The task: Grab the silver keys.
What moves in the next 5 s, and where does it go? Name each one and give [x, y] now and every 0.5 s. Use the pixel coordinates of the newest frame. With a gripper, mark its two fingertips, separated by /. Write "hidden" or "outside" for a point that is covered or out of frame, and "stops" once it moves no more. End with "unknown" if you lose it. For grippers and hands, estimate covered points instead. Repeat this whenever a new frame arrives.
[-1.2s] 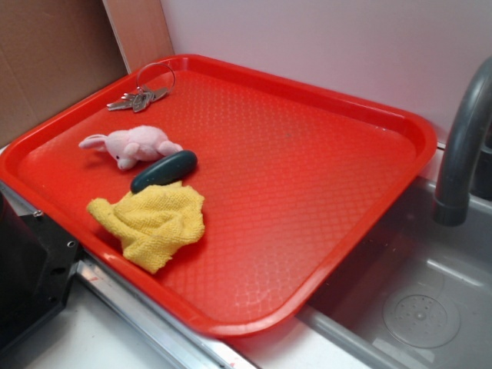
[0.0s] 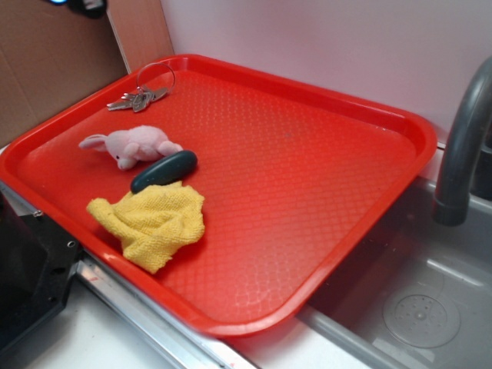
robot's right gripper: [70, 10]/[100, 20] [130, 2]/[153, 14] [133, 2]/[155, 14] [145, 22]/[172, 37] [148, 53]/[172, 74] [129, 55]/[151, 75] [137, 71]/[158, 92] [158, 81]/[177, 103] [168, 86]/[182, 101] [174, 91]/[180, 98] [173, 93]/[178, 98]

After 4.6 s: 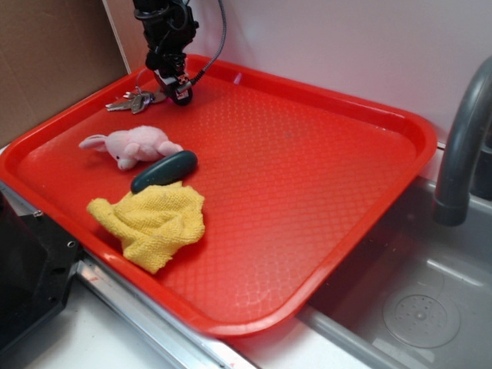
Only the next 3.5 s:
silver keys on a ring: [141, 97] [140, 98] [131, 101] hidden hidden hidden [160, 10] [163, 15]
robot's right gripper: [174, 92]/[180, 98] [172, 93]/[177, 98] [162, 81]/[167, 87] [166, 1]/[175, 7] outside outside outside outside

